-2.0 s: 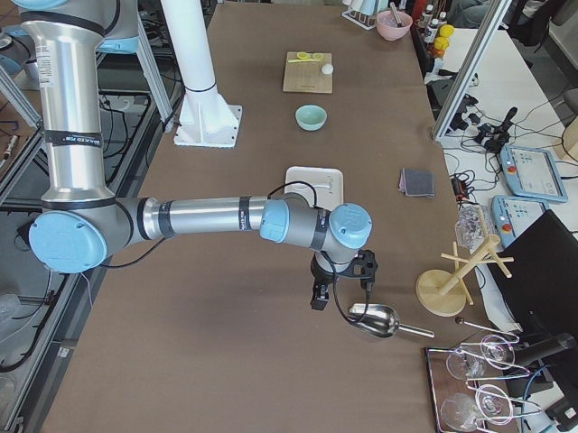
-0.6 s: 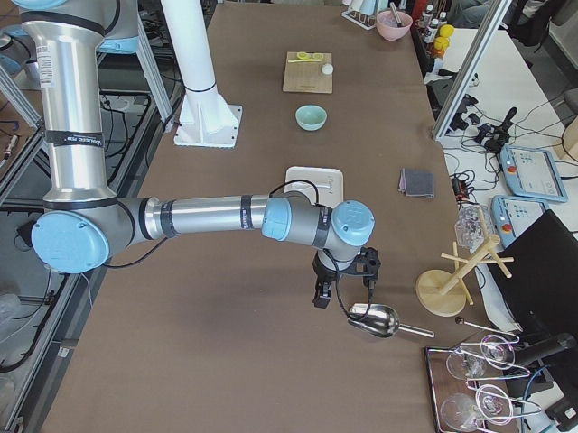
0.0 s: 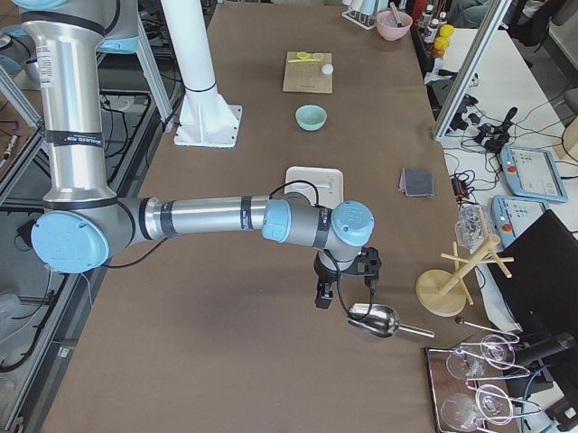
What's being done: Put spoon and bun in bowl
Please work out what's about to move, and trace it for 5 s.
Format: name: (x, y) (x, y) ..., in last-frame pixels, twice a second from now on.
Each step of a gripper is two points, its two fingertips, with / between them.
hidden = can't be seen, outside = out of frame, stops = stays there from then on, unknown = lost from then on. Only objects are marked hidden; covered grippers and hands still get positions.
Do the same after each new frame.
white spoon: (306, 186) hidden hidden hidden hidden (306, 186) (306, 186) (309, 182) (313, 178) (316, 171) (319, 156)
left gripper: (318, 308)/(325, 309) (331, 273)/(339, 275) (339, 245)/(347, 245) (335, 228)/(341, 227) (330, 211)/(336, 209) (326, 198)/(331, 194) (323, 198)/(327, 192) (323, 192)/(326, 187) (324, 184)/(327, 180) (325, 175)/(328, 171) (328, 160)/(330, 156)
right gripper: outside outside outside outside outside (333, 47)/(341, 40) (331, 55)/(340, 47) (331, 57)/(340, 50) (331, 59)/(340, 51) (329, 61)/(338, 53) (325, 65)/(333, 58)

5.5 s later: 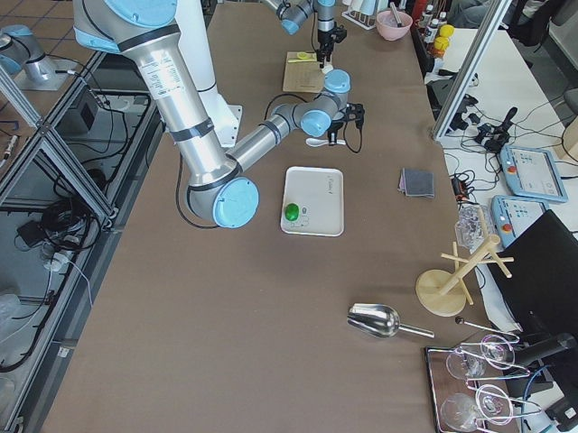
white spoon: (322, 143) (323, 129) (324, 119) (322, 119) (319, 118) (318, 118) hidden hidden hidden hidden (318, 118)
white bun: (327, 69) hidden hidden hidden hidden (341, 69) hidden hidden hidden hidden (309, 119)
left gripper: (331, 146)/(332, 143) (332, 133)/(333, 130) (331, 123)/(332, 120) (327, 119)/(326, 116) (324, 116)/(320, 112) (322, 116)/(318, 113) (330, 131)/(328, 128) (337, 146)/(337, 143) (342, 162)/(344, 159) (341, 190)/(345, 188) (333, 240)/(341, 239)
right gripper: (322, 69)/(329, 63) (323, 64)/(330, 59) (325, 62)/(332, 58) (329, 66)/(335, 61) (333, 69)/(338, 64) (333, 74)/(337, 68) (322, 84)/(326, 79) (311, 94)/(315, 89) (304, 101)/(309, 96) (308, 94)/(314, 88) (325, 63)/(332, 55)

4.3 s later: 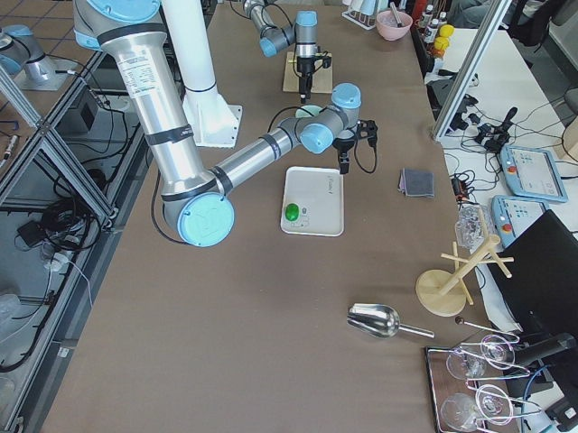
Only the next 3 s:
left gripper: (343, 174)/(346, 172) (335, 224)/(342, 223) (326, 257)/(335, 257) (316, 279)/(325, 279) (306, 300)/(315, 301) (303, 304)/(311, 305) (302, 304)/(310, 305)
right gripper: (303, 104)/(308, 98) (320, 73)/(327, 66) outside outside outside outside outside

